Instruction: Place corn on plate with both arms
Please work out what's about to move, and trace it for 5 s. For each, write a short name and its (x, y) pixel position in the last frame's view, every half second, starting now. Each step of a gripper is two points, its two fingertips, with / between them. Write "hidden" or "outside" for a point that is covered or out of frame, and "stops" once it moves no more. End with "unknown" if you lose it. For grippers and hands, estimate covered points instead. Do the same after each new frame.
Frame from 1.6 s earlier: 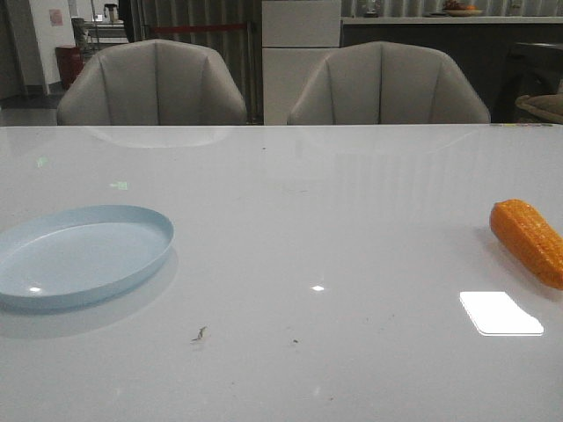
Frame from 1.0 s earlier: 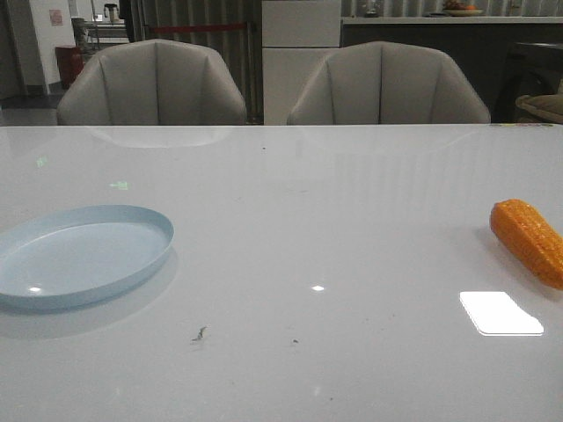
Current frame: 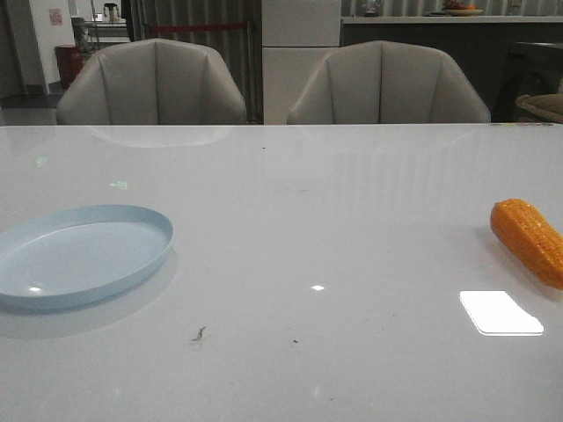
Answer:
light blue plate: (78, 256) (78, 256) (78, 256) (78, 256) (78, 256) (78, 256) (78, 256) (90, 243) (121, 210) (151, 177) (193, 192)
robot's left gripper: outside outside outside outside outside outside outside/(22, 228) outside/(23, 261) outside/(12, 254) (51, 182)/(62, 178) (150, 166)/(160, 162)

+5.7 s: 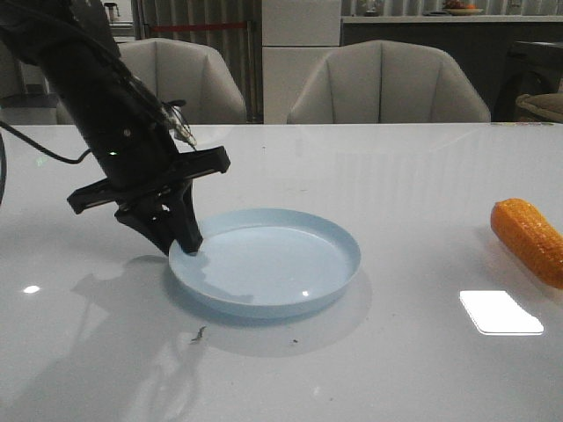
orange corn cob: (532, 244) (532, 244) (532, 244) (532, 244) (532, 244) (532, 244) (532, 244) (534, 243) (538, 240) (541, 238) (527, 215)
robot's left gripper: (184, 258)/(194, 255) (175, 235)/(208, 231) (159, 34)/(190, 30) outside outside outside outside stops
robot's right gripper: outside outside outside outside outside outside (560, 100)/outside (529, 203)/outside (519, 232)/outside (512, 260)/outside (521, 253)/outside

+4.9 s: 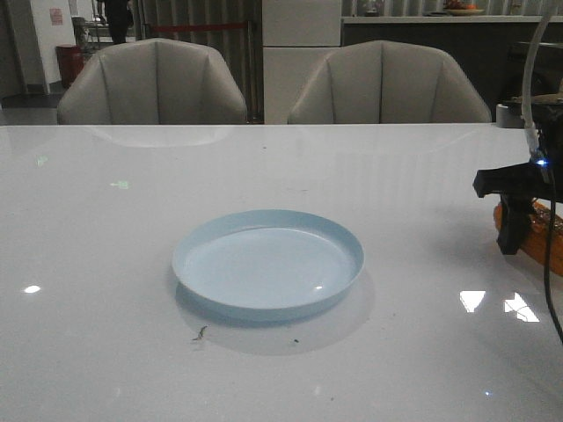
orange corn cob: (539, 238) (476, 122) (337, 140) (312, 221) (314, 230) (316, 238) stops
robot's right gripper: (520, 258)/outside (444, 139)/(486, 136) (304, 158)/(342, 149) (277, 245)/(316, 230) (246, 230)/(295, 219) (290, 49)/(340, 52) outside outside outside stops

